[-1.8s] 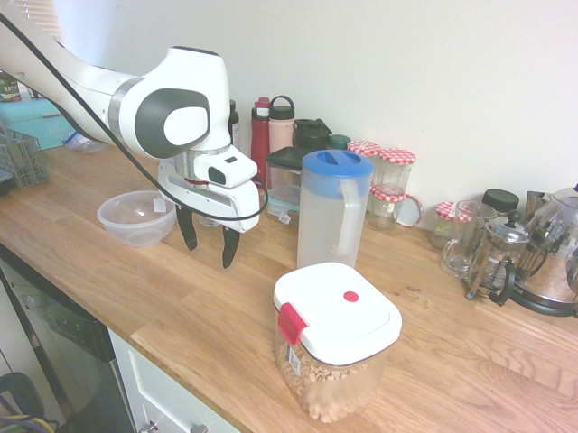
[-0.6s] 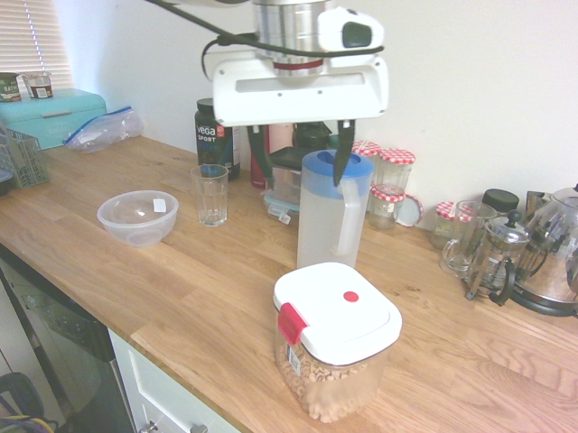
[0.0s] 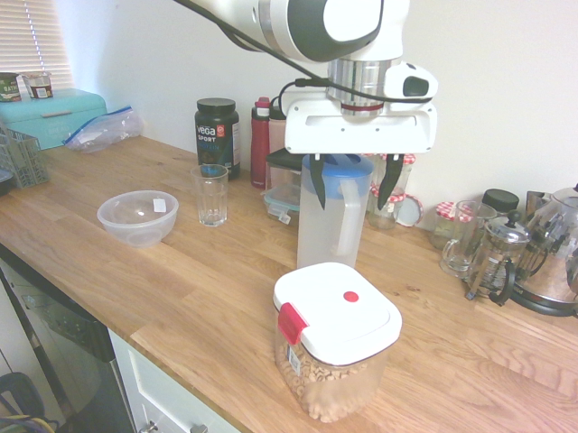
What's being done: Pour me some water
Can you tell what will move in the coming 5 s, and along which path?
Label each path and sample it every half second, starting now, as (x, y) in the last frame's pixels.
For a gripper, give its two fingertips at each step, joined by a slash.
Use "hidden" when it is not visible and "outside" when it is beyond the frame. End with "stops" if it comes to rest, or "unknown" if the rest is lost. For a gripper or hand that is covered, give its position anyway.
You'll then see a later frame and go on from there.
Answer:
translucent pitcher with blue lid: (332, 216) (332, 216) (333, 216) (335, 217) (340, 217) (338, 209) (313, 190) (253, 166) (240, 178) (228, 189) (226, 190)
gripper: (376, 201)/(325, 201) (376, 212)/(327, 212) (368, 214)/(332, 213) (359, 215)/(342, 214) (352, 218)/(348, 218) (355, 211)/(350, 211) (330, 181)/(325, 181) (272, 146)/(267, 147) (237, 149)/(233, 150) (238, 156)/(234, 157) (228, 154)/(224, 155)

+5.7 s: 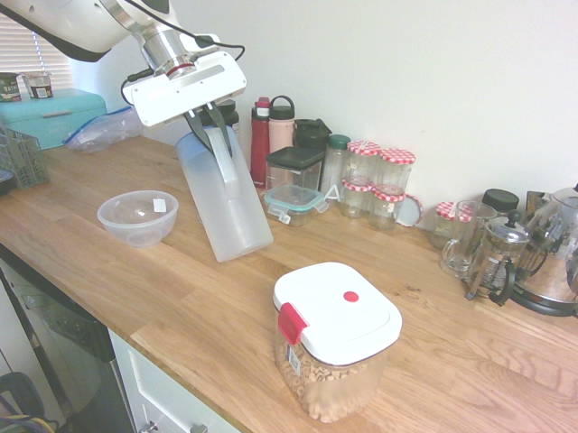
translucent pitcher with blue lid: (223, 191) (225, 179) (227, 167) (235, 159) (270, 167) (298, 178) (313, 191) (324, 203) (326, 212) stops
gripper: (227, 150)/(224, 151) (225, 147)/(221, 149) (230, 148)/(227, 150) (247, 111)/(243, 112) (285, 141)/(281, 141) (308, 166)/(304, 165) (317, 190)/(314, 189) (315, 201)/(312, 200) (318, 206)/(314, 206) (325, 207)/(309, 204) (313, 208)/(283, 196)

